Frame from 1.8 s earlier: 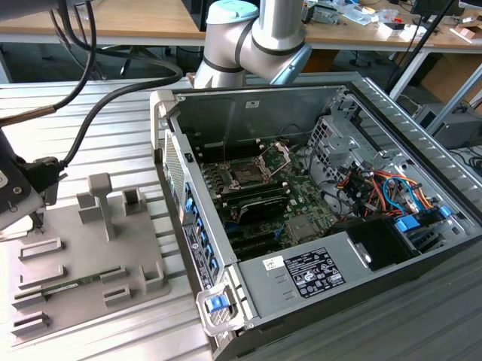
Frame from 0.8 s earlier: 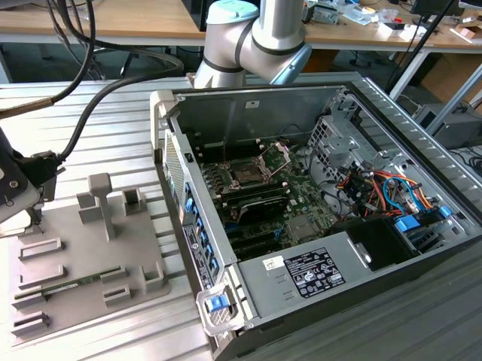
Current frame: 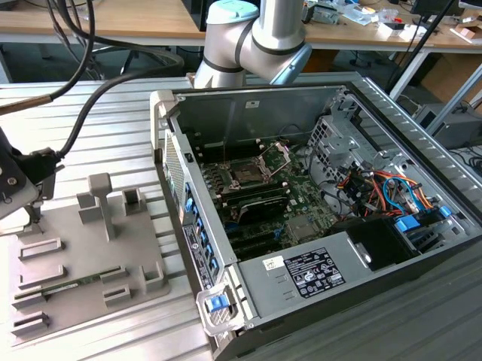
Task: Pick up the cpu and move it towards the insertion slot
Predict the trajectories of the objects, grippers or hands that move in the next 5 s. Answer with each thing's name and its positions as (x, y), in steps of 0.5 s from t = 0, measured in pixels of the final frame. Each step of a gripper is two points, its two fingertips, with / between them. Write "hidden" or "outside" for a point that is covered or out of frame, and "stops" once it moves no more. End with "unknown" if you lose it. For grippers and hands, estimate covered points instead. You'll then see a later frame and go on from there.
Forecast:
silver square CPU: (5, 217) (5, 216) (4, 214) (2, 213) (1, 212) (1, 210) (1, 209) (0, 207) (0, 205) stops
gripper: (36, 217)/outside (36, 216)/outside (35, 215)/outside (34, 214)/outside (33, 212)/outside (33, 211)/outside (32, 209)/outside (31, 208)/outside (30, 207)/outside stops

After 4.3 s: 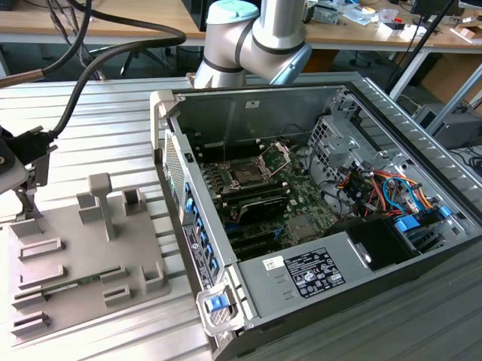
silver square CPU: (0, 205) (0, 203) (0, 202) (0, 201) (0, 200) (0, 198) (0, 197) (0, 195) (0, 194) stops
gripper: (30, 206)/outside (29, 204)/outside (28, 203)/outside (27, 202)/outside (27, 201)/outside (26, 199)/outside (26, 198)/outside (25, 197)/outside (24, 196)/outside stops

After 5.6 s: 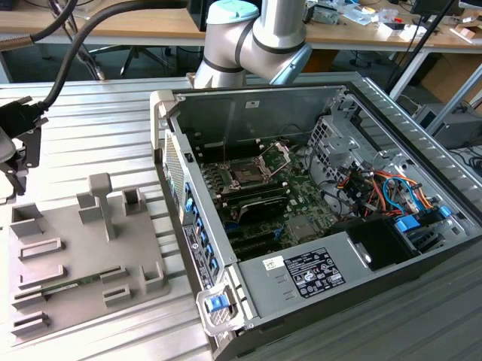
silver square CPU: (0, 188) (0, 187) (0, 185) (0, 184) (0, 182) (0, 181) (0, 180) (0, 178) (0, 177) stops
gripper: (21, 190)/outside (20, 188)/outside (19, 187)/outside (19, 185)/outside (18, 184)/outside (17, 183)/outside (16, 181)/outside (16, 180)/outside (15, 178)/outside stops

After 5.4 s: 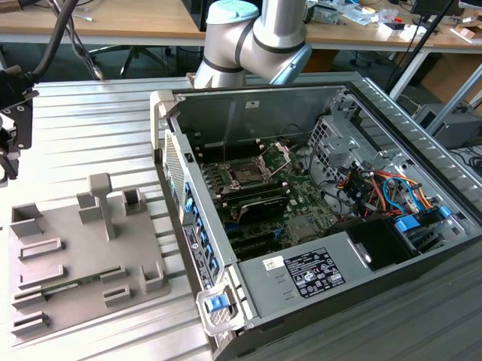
gripper: (13, 174)/outside (12, 173)/outside (13, 173)/outside (16, 173)/outside (18, 172)/outside (20, 172)/outside (22, 172)/outside (24, 171)/outside (27, 171)/outside (29, 171)/outside (32, 170)/outside

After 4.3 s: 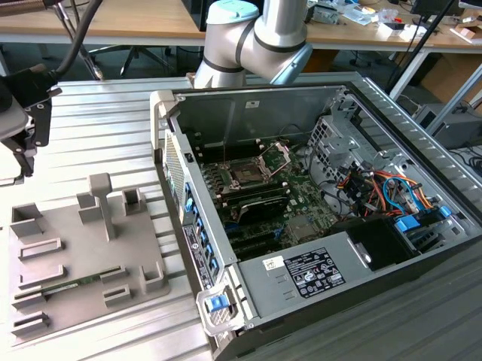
silver square CPU: (0, 169) (0, 169) (1, 168) (4, 168) (6, 167) (10, 167) (14, 166) (18, 165) (22, 165) (26, 165) (31, 164)
gripper: (28, 171)/outside (31, 170)/outside (34, 170)/outside (37, 170)/outside (40, 169)/outside (43, 169)/outside (47, 168)/outside (50, 168)/(1, 175) (53, 167)/(5, 175) (56, 167)/(8, 174) (61, 166)/(14, 173)

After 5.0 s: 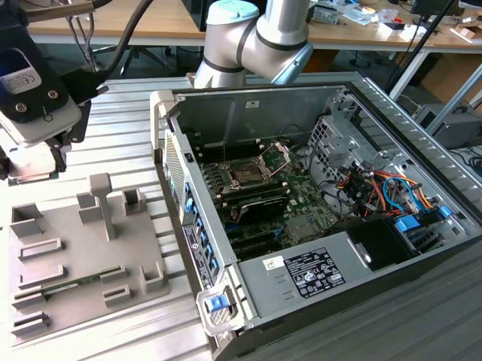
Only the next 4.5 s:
silver square CPU: (31, 164) (34, 163) (38, 163) (42, 162) (45, 162) (48, 162) (51, 161) (56, 160) (60, 160) (63, 159)
gripper: (61, 166)/(14, 173) (64, 166)/(17, 173) (66, 165)/(19, 173) (70, 165)/(24, 172) (73, 164)/(27, 171) (76, 164)/(30, 171) (78, 164)/(32, 171) (83, 163)/(38, 170) (86, 163)/(42, 169) (89, 162)/(45, 169)

